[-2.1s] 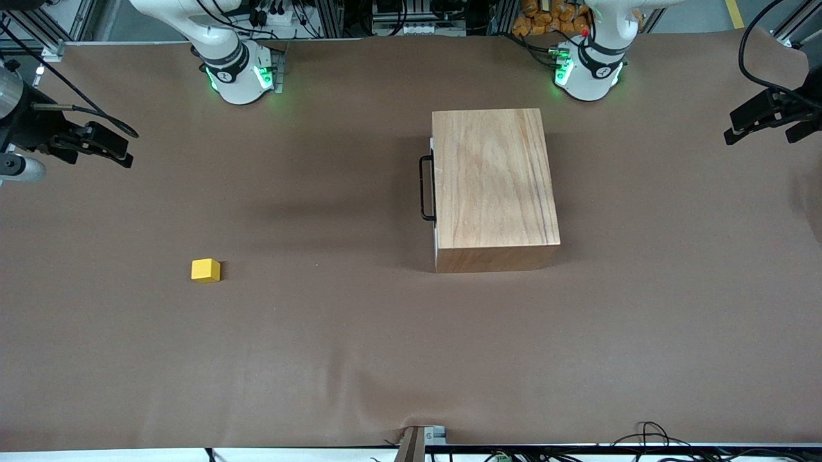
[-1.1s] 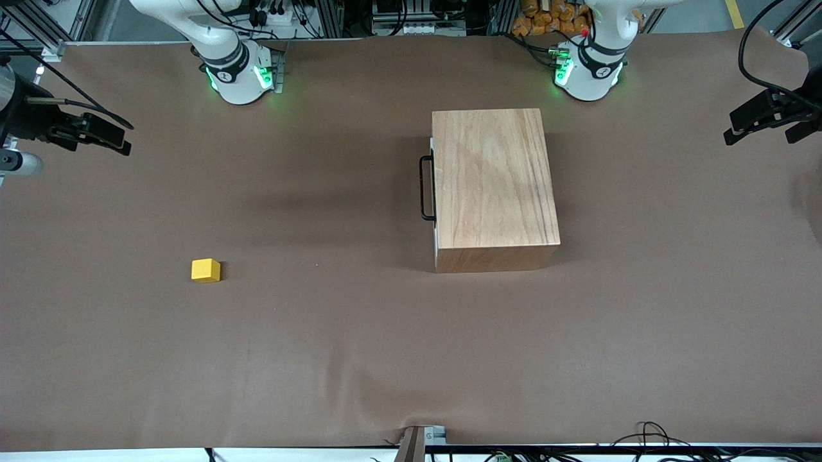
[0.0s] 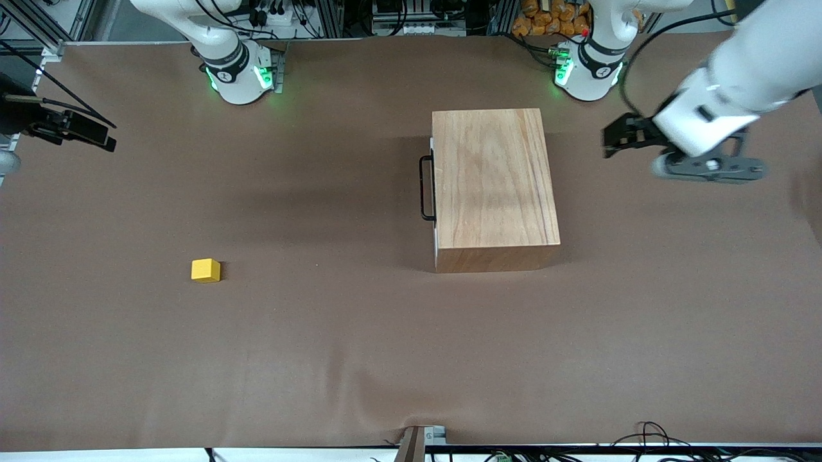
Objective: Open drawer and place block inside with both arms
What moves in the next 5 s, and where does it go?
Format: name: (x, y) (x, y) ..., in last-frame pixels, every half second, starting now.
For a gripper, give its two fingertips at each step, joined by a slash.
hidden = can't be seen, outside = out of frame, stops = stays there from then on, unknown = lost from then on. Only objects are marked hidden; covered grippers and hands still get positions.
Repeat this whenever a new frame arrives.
robot's left gripper: (606, 153)/(658, 157) (509, 171)/(559, 170) (425, 188)/(470, 181) (386, 187)/(426, 178) (380, 189)/(417, 180) (387, 196)/(423, 186) (388, 197)/(423, 187) (389, 198)/(424, 188) (389, 195)/(423, 187) (386, 195)/(420, 189) (378, 196)/(413, 190)
robot's right gripper: (65, 140)/(113, 146) (70, 141)/(119, 146) (75, 149)/(123, 154) (65, 167)/(116, 165) (62, 162)/(114, 159) (58, 160)/(110, 159) (55, 161)/(105, 162) stops

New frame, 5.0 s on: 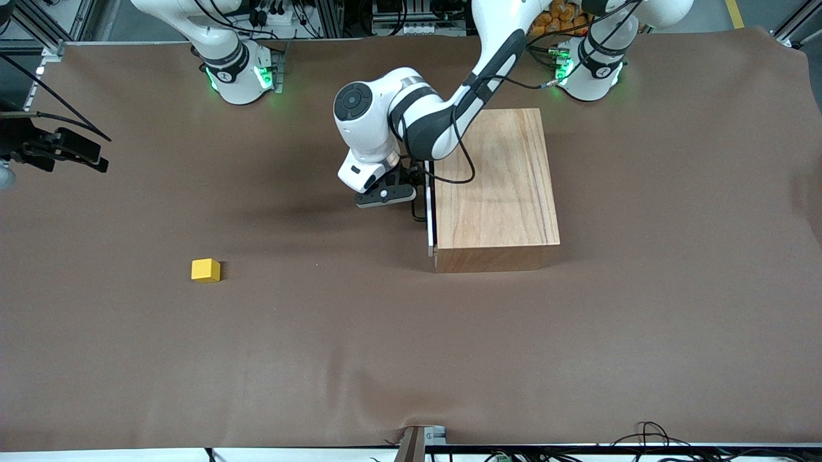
wooden drawer with black handle: (477, 187) (471, 187) (463, 187) (455, 187) (446, 187) (437, 187) stops
robot's left gripper: (378, 196)/(413, 190) (373, 195)/(408, 190) (366, 189)/(401, 185) (356, 182)/(391, 179) (347, 180)/(382, 179) (337, 178)/(373, 179) (333, 176)/(368, 178) (339, 171)/(374, 171) (332, 159)/(370, 160) (358, 172)/(400, 170) (401, 199)/(445, 195)
robot's right gripper: (55, 167)/(105, 168) (55, 167)/(105, 167) (55, 167)/(105, 167) (56, 167)/(106, 167) (57, 168)/(106, 168) (62, 177)/(111, 177) (67, 180)/(116, 180) (94, 192)/(140, 191) (99, 199)/(145, 193) (112, 213)/(155, 206) (138, 245)/(177, 240)

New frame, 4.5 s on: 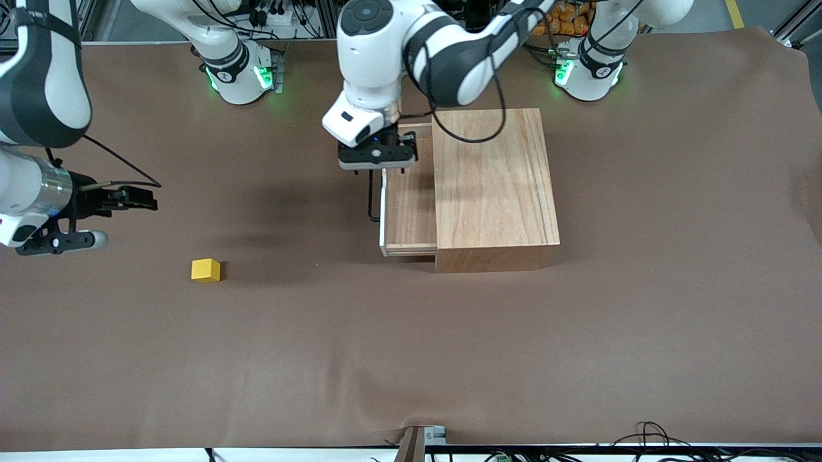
yellow block: (205, 269) (205, 269) (205, 270) (205, 270) (205, 271) (197, 265) (225, 242) (314, 206) (380, 192) (405, 193) (408, 194)
robot's left gripper: (356, 170)/(398, 168) (397, 197)/(441, 193) (461, 223)/(508, 221) (547, 231)/(597, 235) (643, 202)/(699, 203) (710, 159)/(770, 155) (719, 150)/(778, 146) (719, 156)/(774, 152) (719, 160)/(773, 156) (725, 160)/(780, 157) (728, 159)/(783, 157)
robot's right gripper: (111, 211)/(154, 204) (136, 242)/(175, 238) (163, 276)/(199, 270) (177, 278)/(210, 273) (185, 277)/(216, 272) (191, 275)/(210, 272) (175, 247)/(196, 242) (291, 208)/(315, 203) (375, 195)/(398, 193) (400, 191)/(422, 190) (395, 194)/(427, 193)

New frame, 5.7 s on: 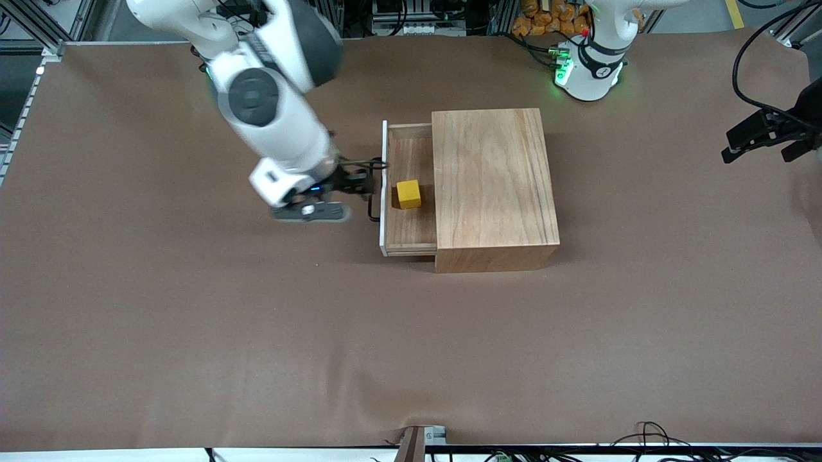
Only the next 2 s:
robot's right gripper: (321, 197)/(363, 196) (165, 201)/(211, 198) (81, 178)/(128, 175) (57, 155)/(109, 152) (49, 150)/(102, 145)

